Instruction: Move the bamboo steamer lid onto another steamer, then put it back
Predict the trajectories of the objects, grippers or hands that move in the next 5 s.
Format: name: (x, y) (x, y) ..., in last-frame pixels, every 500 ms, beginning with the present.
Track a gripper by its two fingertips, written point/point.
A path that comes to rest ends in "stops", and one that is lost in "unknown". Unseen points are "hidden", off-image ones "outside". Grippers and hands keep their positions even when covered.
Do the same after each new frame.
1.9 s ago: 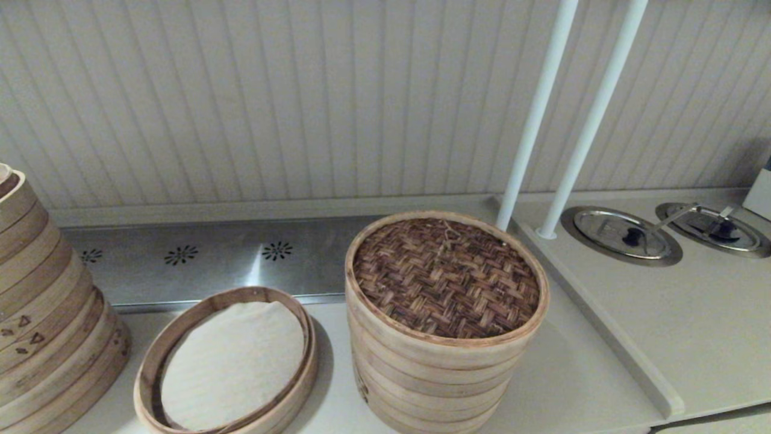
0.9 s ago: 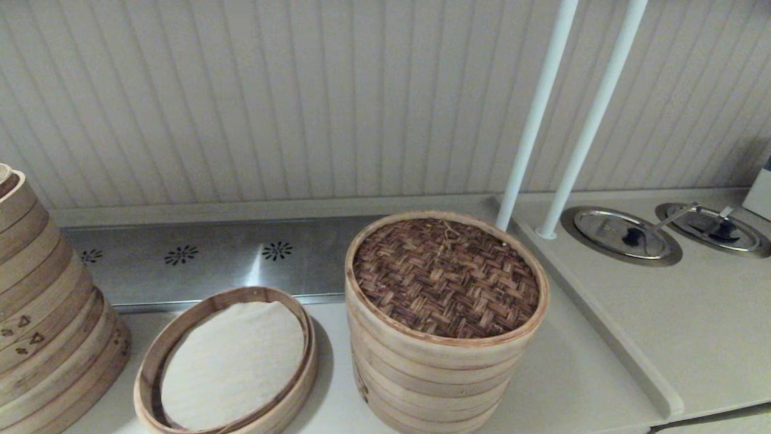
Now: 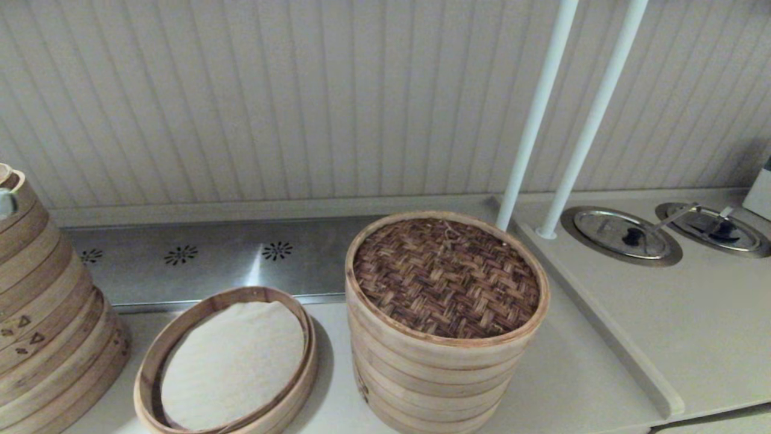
robot's left gripper: (18, 200)/(19, 200) (290, 181)/(291, 181) (388, 206)/(415, 214) (421, 229)/(481, 253) (428, 246)/(497, 277) (428, 250)/(500, 282) (417, 237)/(488, 264) (417, 235)/(487, 263) (429, 244)/(470, 260) (448, 251)/(449, 252) (436, 241)/(437, 242)

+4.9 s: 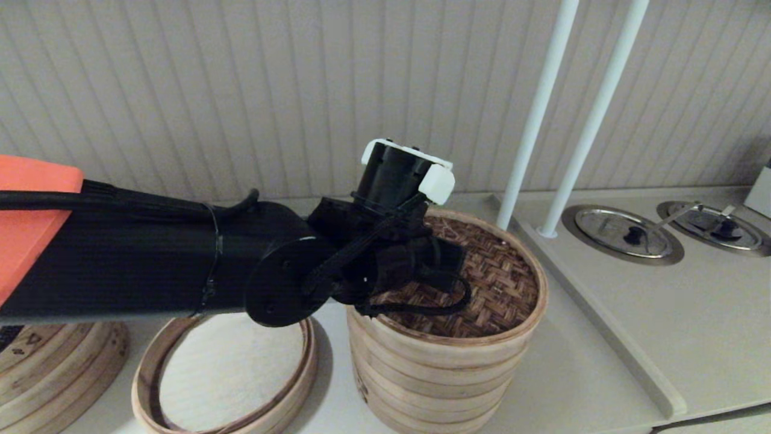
woven bamboo steamer lid: (445, 285) (444, 263) (434, 244) (438, 239) (395, 210) (314, 228) (253, 255) (224, 267) (198, 281) (198, 300) (201, 311)
bamboo steamer basket with liner: (441, 306) (436, 302) (424, 301) stops
robot's left gripper: (437, 243)/(438, 244) (439, 213)/(440, 214) (434, 192)/(436, 192) (437, 189)/(438, 189) (396, 159)/(397, 159) (320, 174)/(321, 174) (262, 203)/(263, 203) (231, 213)/(232, 213) (207, 226)/(208, 226) (206, 248)/(207, 248) (209, 262)/(210, 262)

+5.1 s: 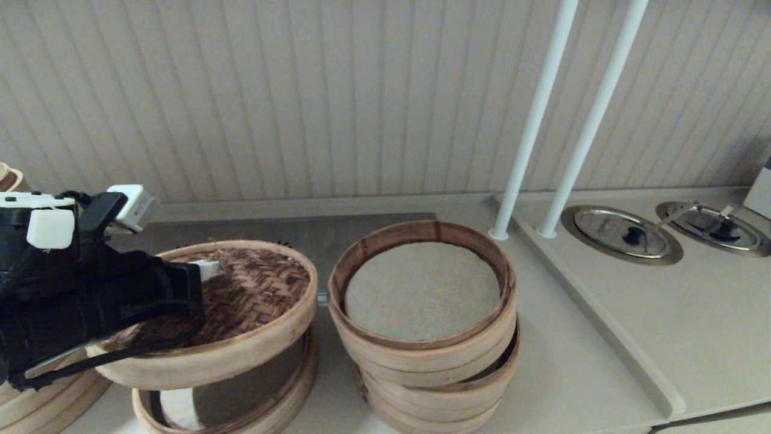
woven bamboo steamer lid: (202, 313) (204, 304) (209, 316) (214, 330) (215, 340) (216, 350) (218, 355) stops
robot's left gripper: (211, 262)/(212, 263) (209, 258)/(210, 258) (210, 271)/(211, 271) (222, 287)/(223, 287) (223, 295)/(224, 295) (219, 318)/(220, 318) (218, 332)/(218, 332) (219, 333)/(221, 334) (203, 324)/(237, 327) (212, 281)/(238, 283) (283, 276)/(284, 276)

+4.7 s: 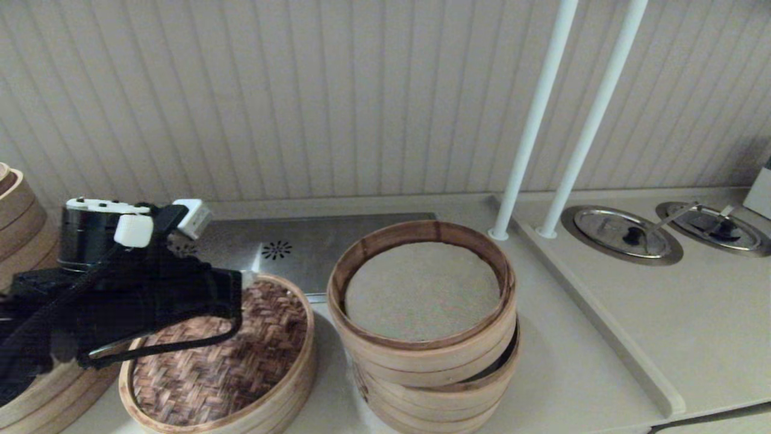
bamboo steamer basket with liner: (423, 303) (423, 303) (426, 302) (430, 301) (438, 304) stops
robot's left gripper: (252, 274)/(253, 274) (305, 288)/(306, 288) (325, 291)/(326, 291) (334, 284)/(335, 285) (338, 275)/(339, 276) (343, 270)/(344, 270) (293, 244)/(294, 244) (111, 266)/(113, 266) (27, 398)/(29, 398) outside outside

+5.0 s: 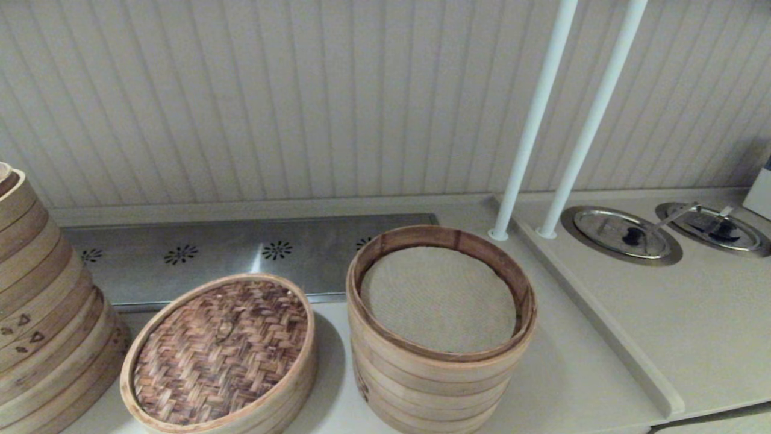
robot's left gripper: outside outside outside outside outside outside outside outside outside (20, 381)/(22, 381) (139, 339)/(140, 339)

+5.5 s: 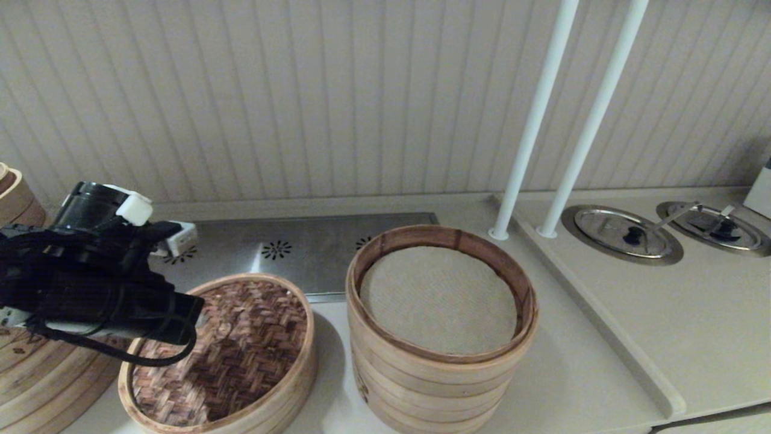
woven bamboo steamer lid: (218, 358) (218, 358) (218, 358) (218, 358) (218, 358) (214, 353) (208, 346) (200, 308) (195, 266) (225, 241) (263, 235)
robot's left gripper: (199, 317)/(200, 317) (193, 320)/(229, 328) (194, 321)/(243, 333) (210, 320)/(235, 326) (221, 323)/(222, 324) (216, 315)/(217, 316) (212, 307)/(214, 308) (208, 272)/(210, 273) (194, 213)/(195, 213) (232, 185)/(233, 185) (287, 179)/(288, 179)

